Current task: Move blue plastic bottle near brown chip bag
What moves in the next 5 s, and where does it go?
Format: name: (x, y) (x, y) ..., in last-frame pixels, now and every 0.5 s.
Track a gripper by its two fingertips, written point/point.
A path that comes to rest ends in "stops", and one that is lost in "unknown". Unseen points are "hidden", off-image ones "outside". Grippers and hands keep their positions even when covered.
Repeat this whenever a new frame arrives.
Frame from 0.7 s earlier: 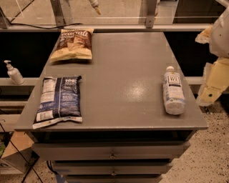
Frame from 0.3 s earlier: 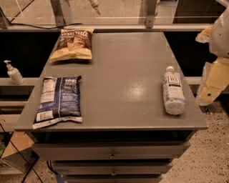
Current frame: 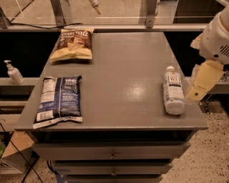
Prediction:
clear plastic tea bottle with blue-white label: (174, 91) (174, 91) (174, 91) (173, 90) (171, 86) (163, 79) (156, 73) (150, 68) (142, 62) (129, 55) (117, 51)
robot gripper with yellow fingers: (189, 103)/(192, 45) (175, 102)/(187, 52) (169, 102)/(186, 59) (168, 103)/(182, 70) (165, 106)/(174, 88) (162, 100)/(170, 81) (159, 93)/(167, 75) (157, 88)/(164, 70) (148, 80)/(155, 64) (135, 73)/(142, 57) (122, 68)/(129, 53)

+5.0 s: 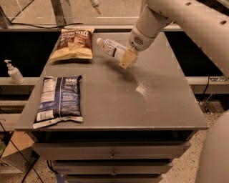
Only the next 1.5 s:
clear plastic tea bottle with blue-white label: (117, 51) (110, 50) (107, 51) (106, 51)
robot gripper with yellow fingers: (122, 68)/(129, 53) (114, 65)/(121, 52) (110, 65)/(117, 52) (108, 66)/(115, 53)

